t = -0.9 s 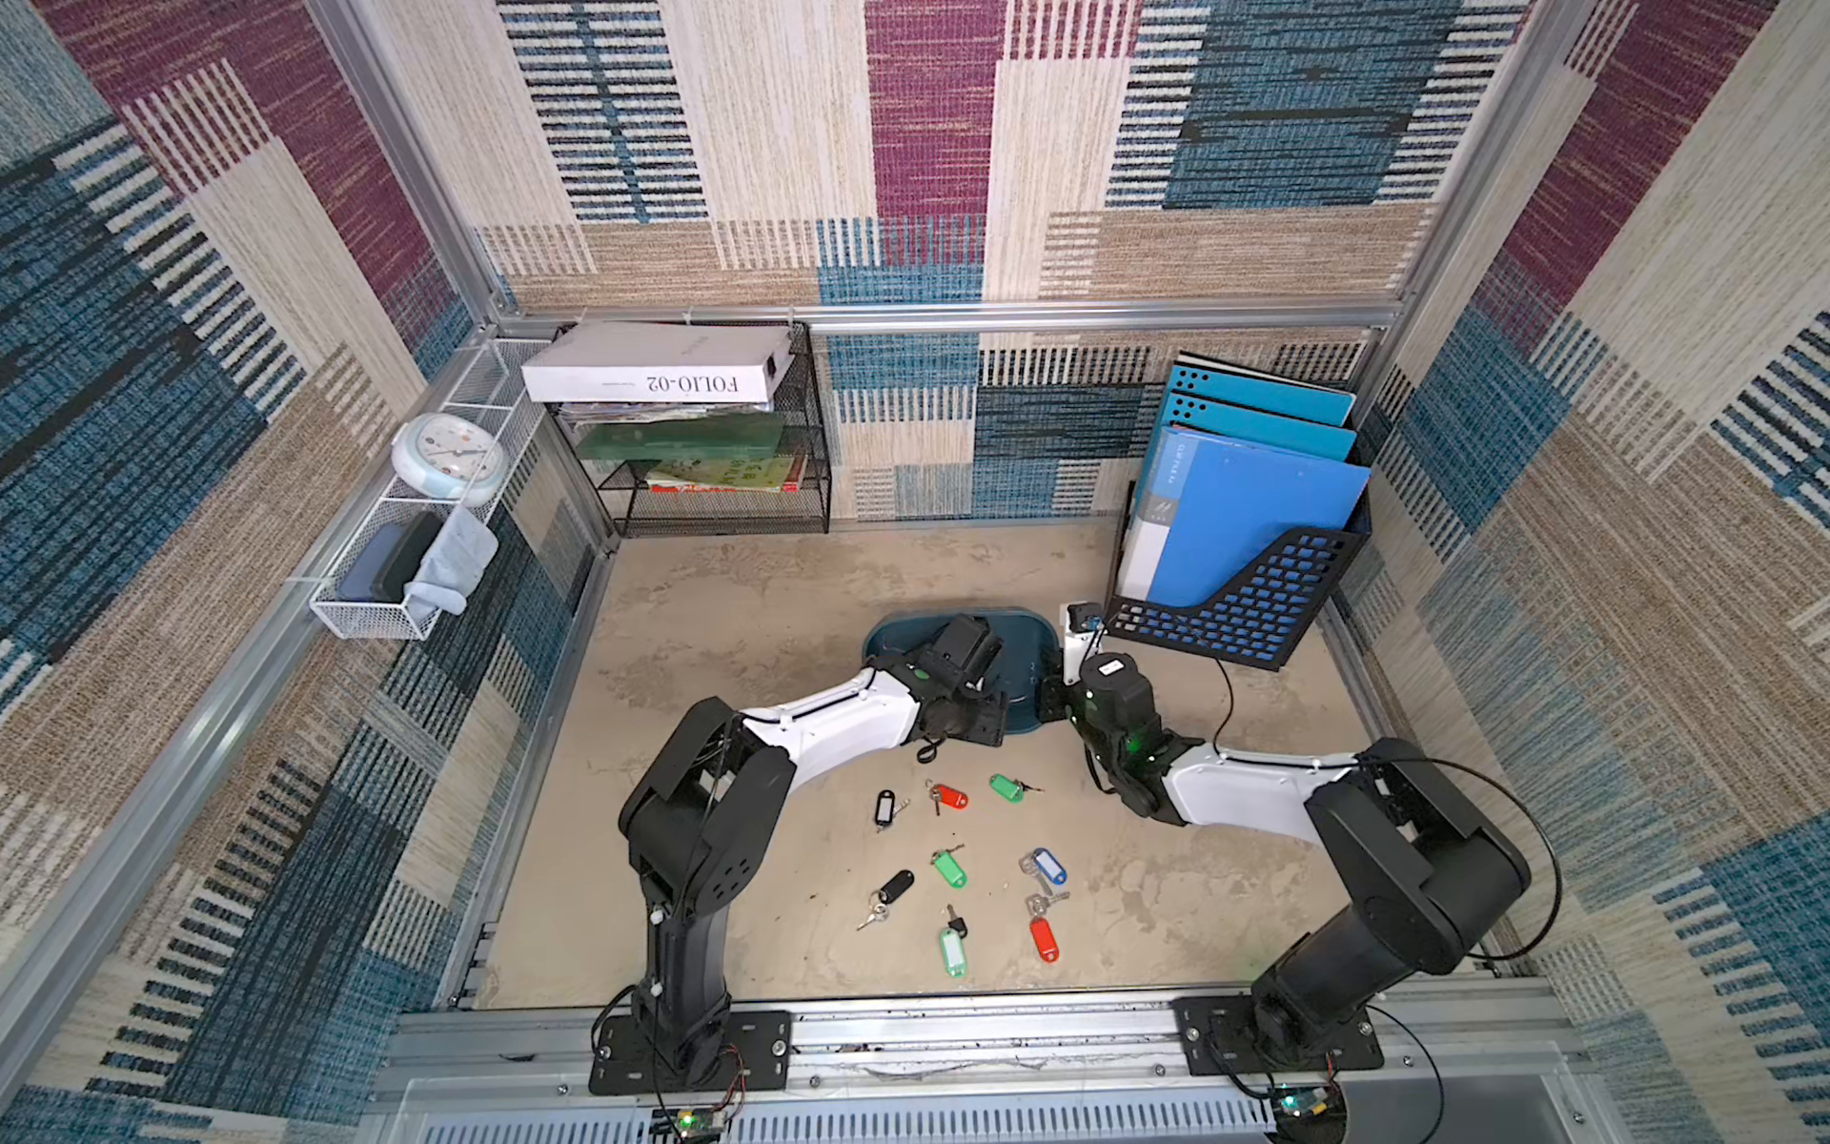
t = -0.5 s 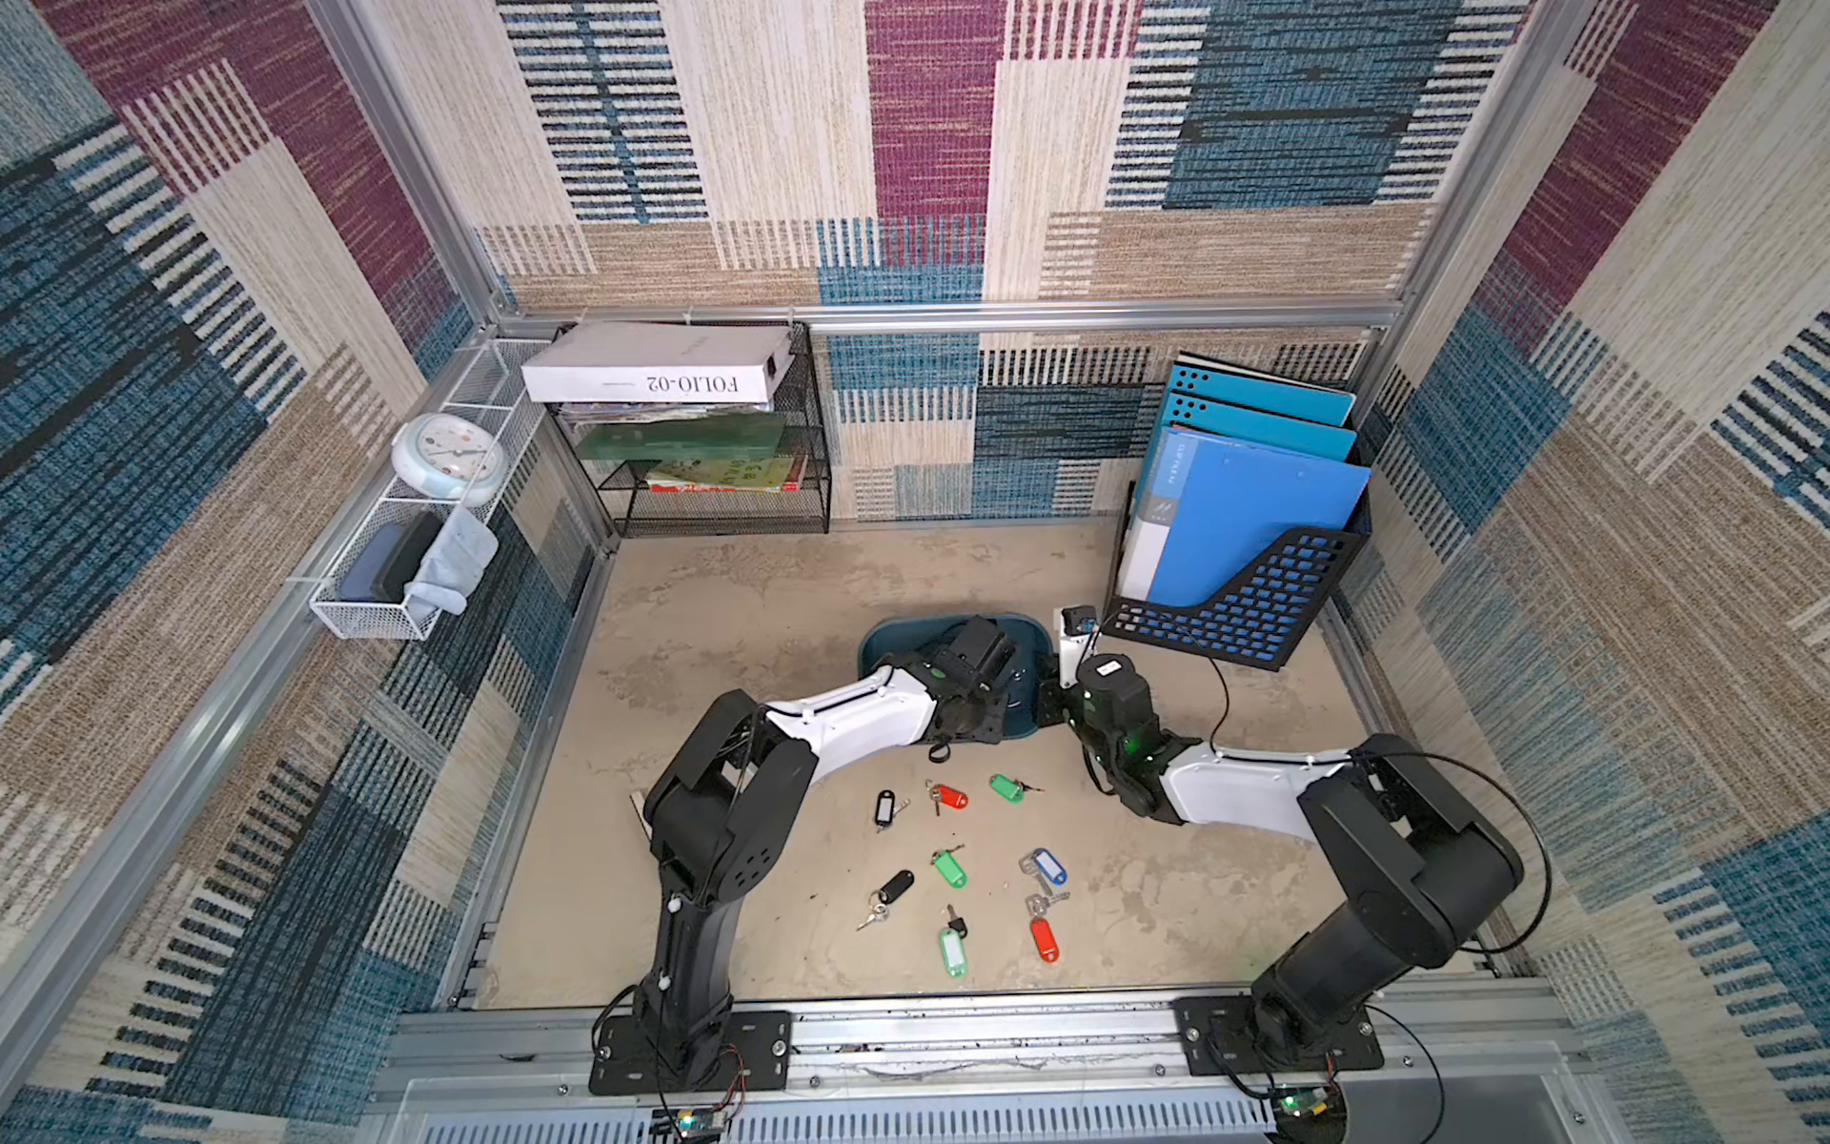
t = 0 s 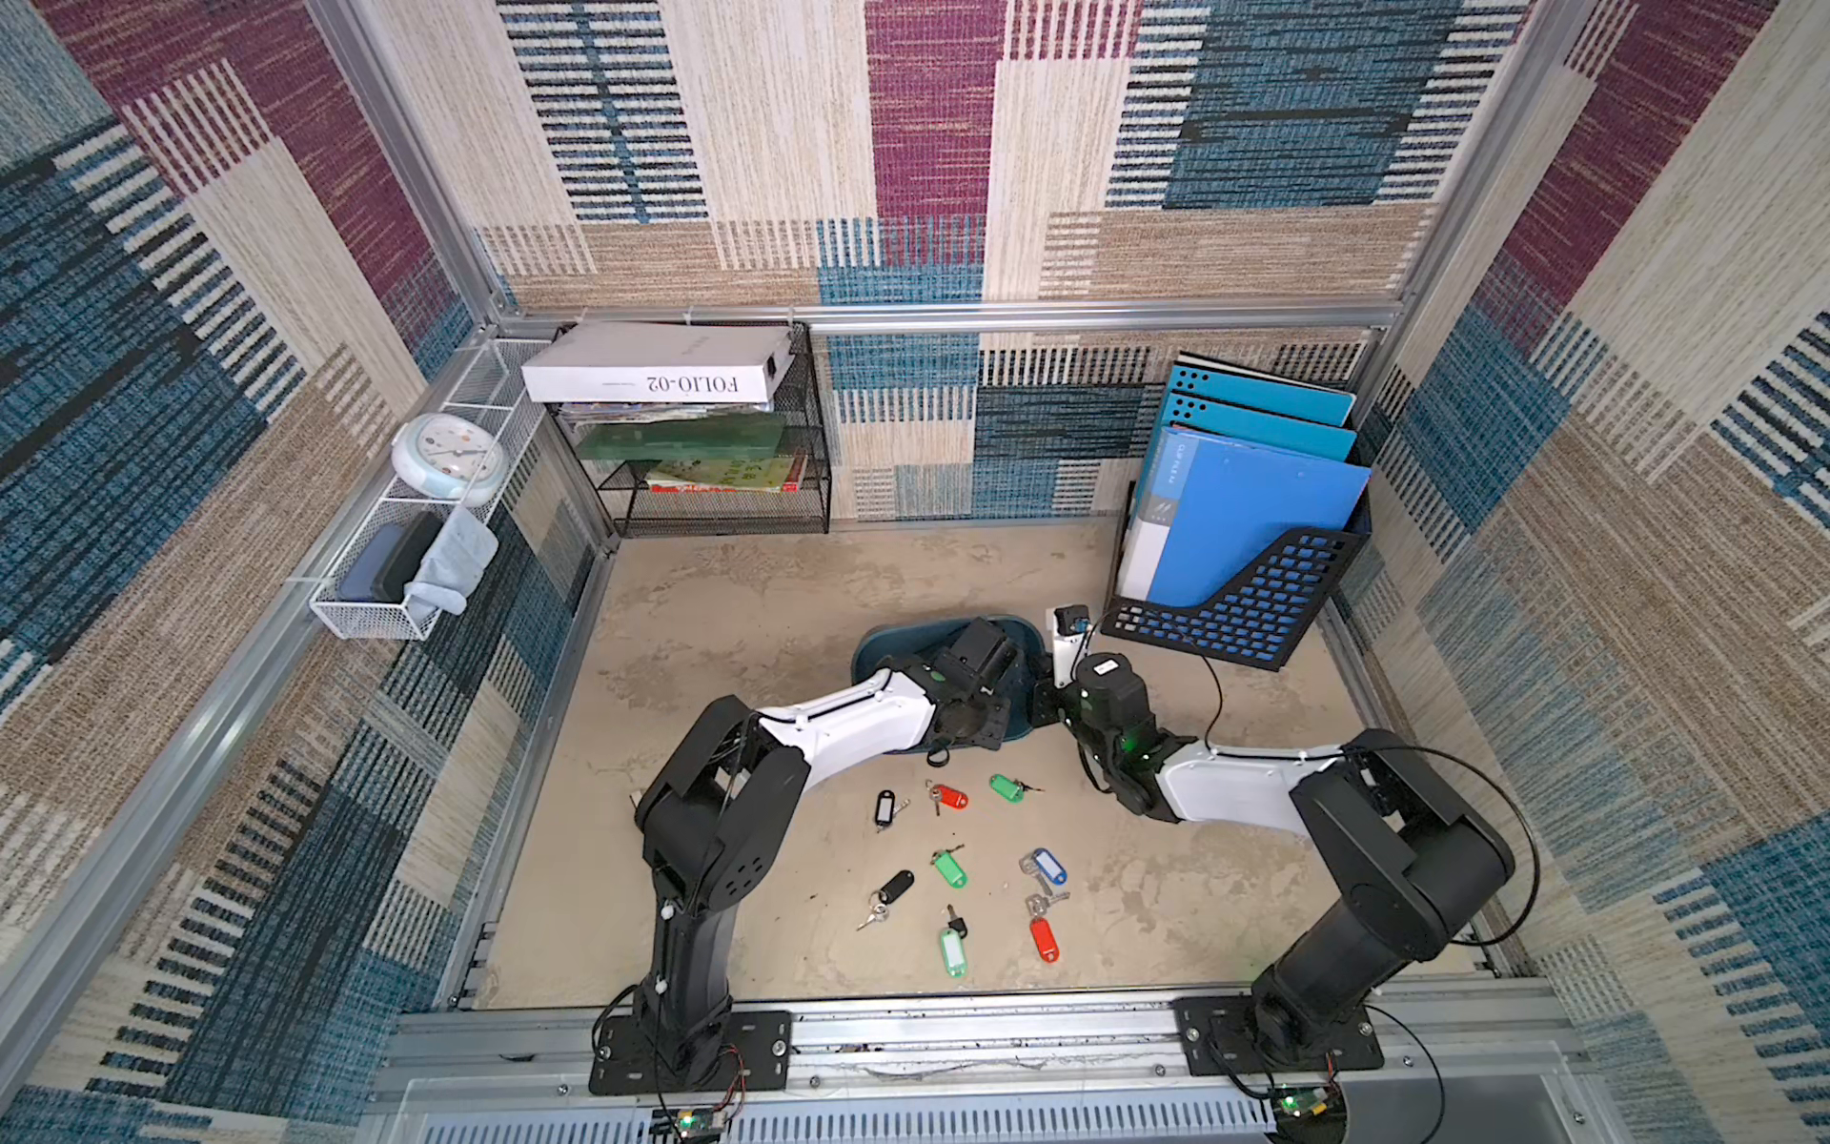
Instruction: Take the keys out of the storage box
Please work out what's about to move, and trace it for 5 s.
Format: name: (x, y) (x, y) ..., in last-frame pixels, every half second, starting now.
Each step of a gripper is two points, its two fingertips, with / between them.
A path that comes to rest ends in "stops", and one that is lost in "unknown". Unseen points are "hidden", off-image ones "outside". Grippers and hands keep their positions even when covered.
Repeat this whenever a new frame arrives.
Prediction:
robot's left gripper: (981, 718)/(983, 718) (975, 688)/(977, 688) (907, 715)/(909, 715) (860, 908)/(862, 908) (862, 959)/(864, 959) (876, 960)/(878, 960) (858, 947)/(905, 949) (853, 906)/(904, 911) (876, 892)/(902, 896) (872, 878)/(894, 882) (831, 820)/(903, 826)
robot's right gripper: (1029, 657)/(1032, 656) (1035, 660)/(1039, 659) (1041, 651)/(1045, 651) (1037, 669)/(1041, 669) (1035, 670)/(1039, 670) (1036, 675)/(1040, 675) (1041, 685)/(1045, 685) (1042, 689)/(1064, 689) (1048, 697)/(1087, 697) (1061, 704)/(1105, 704) (1095, 715)/(1156, 717)

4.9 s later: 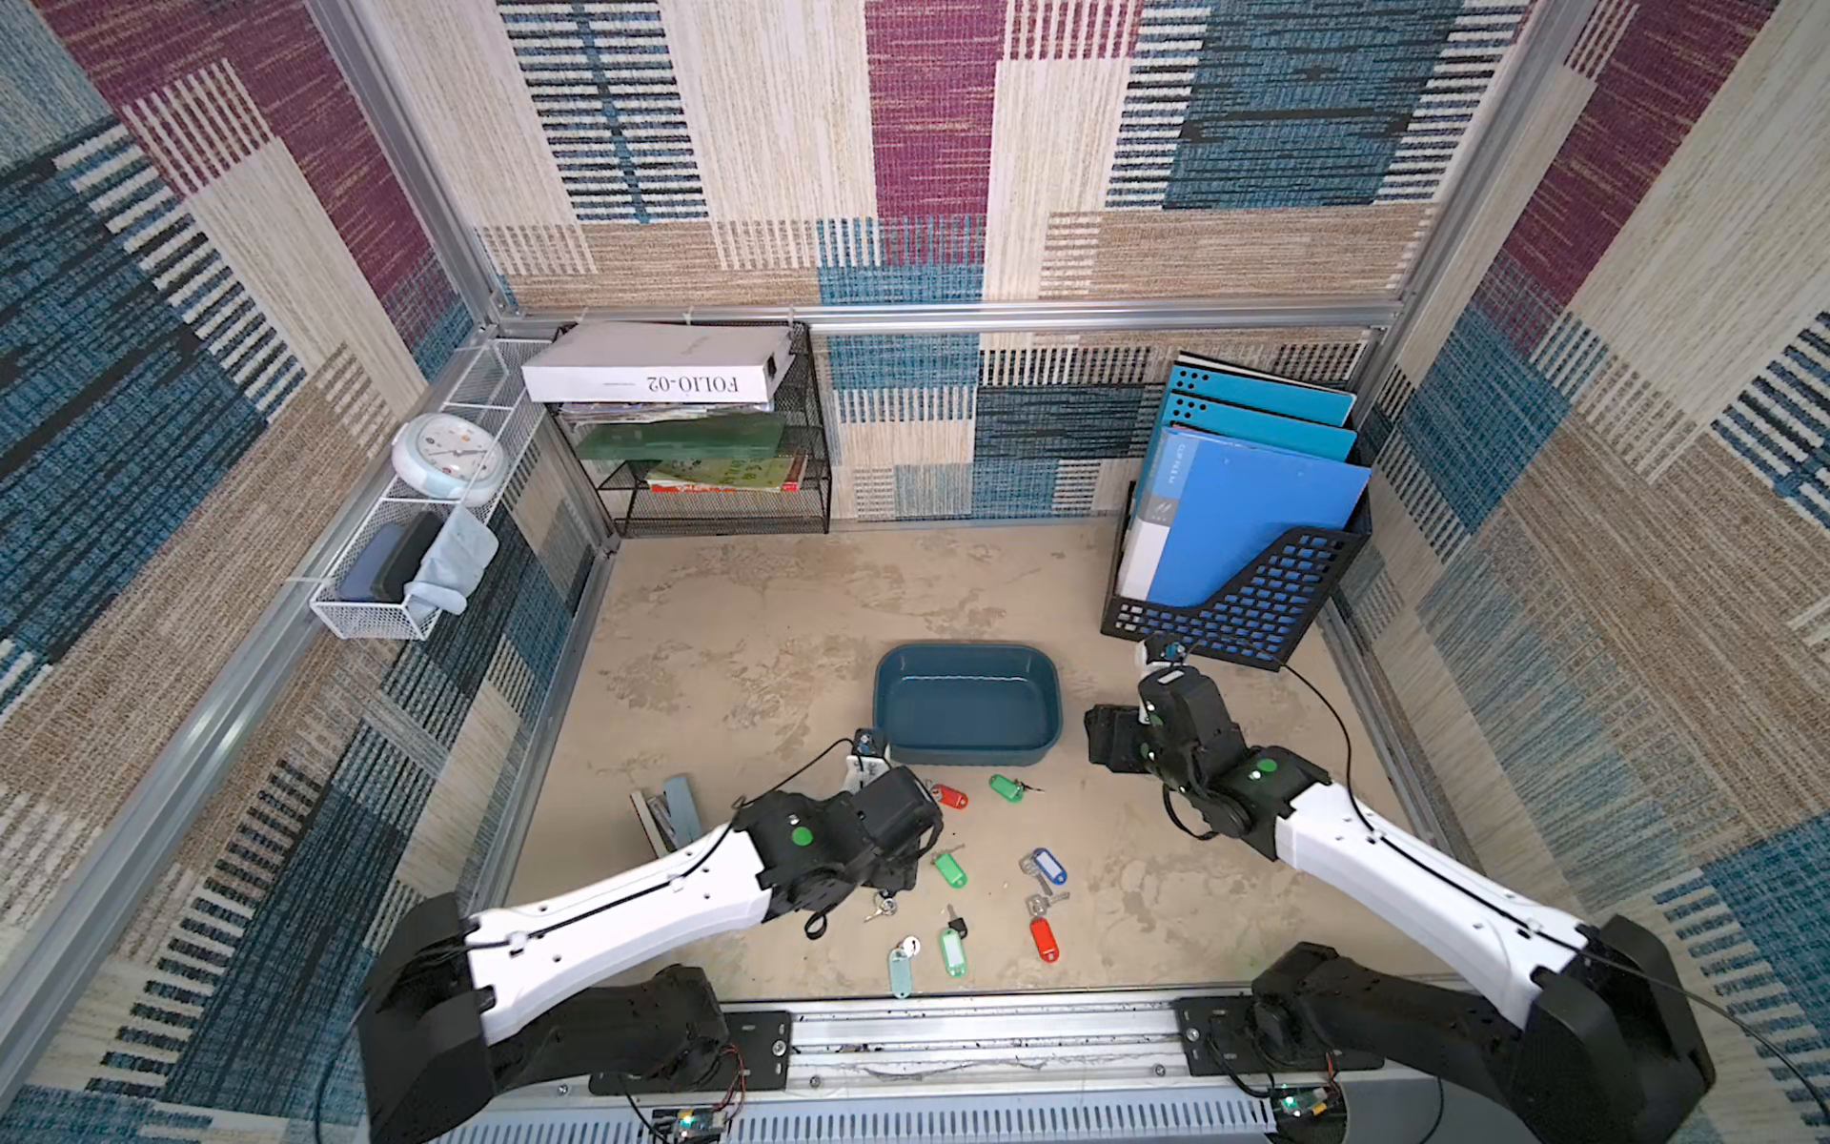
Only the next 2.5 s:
robot's left gripper: (845, 836)/(906, 843) (643, 766)/(731, 734) (631, 761)/(707, 737) (716, 702)/(782, 704) stops
robot's right gripper: (1087, 717)/(1145, 719) (1156, 701)/(1238, 702) (1213, 704)/(1294, 717) (1191, 676)/(1269, 682) stops

